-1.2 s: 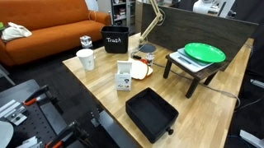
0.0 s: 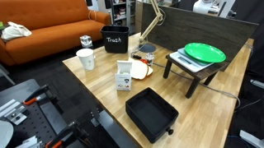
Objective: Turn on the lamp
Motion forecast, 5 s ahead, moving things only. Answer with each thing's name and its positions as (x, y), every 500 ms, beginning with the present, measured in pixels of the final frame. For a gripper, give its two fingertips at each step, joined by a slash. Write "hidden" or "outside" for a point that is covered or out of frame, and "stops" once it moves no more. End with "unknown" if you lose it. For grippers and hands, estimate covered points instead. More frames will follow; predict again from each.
gripper: (110, 9)/(92, 6) (118, 12)/(100, 11) (118, 12)/(100, 11) (122, 6)/(104, 7) (129, 17)/(113, 16) (132, 19)/(117, 18) (133, 21)/(119, 20) (142, 29)/(128, 28) (144, 37)/(131, 36) (143, 43)/(132, 41) (142, 44)/(137, 43)

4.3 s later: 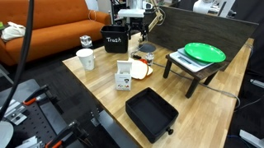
gripper: (143, 41)/(131, 40) (142, 43)/(134, 42) (141, 45)/(139, 45) (141, 48)/(141, 48) (139, 52)/(138, 52) (137, 54)/(137, 54) (136, 56)/(136, 56) (137, 54)/(137, 54) (140, 45)/(139, 45) (139, 49)/(139, 49) (132, 43)/(132, 43)

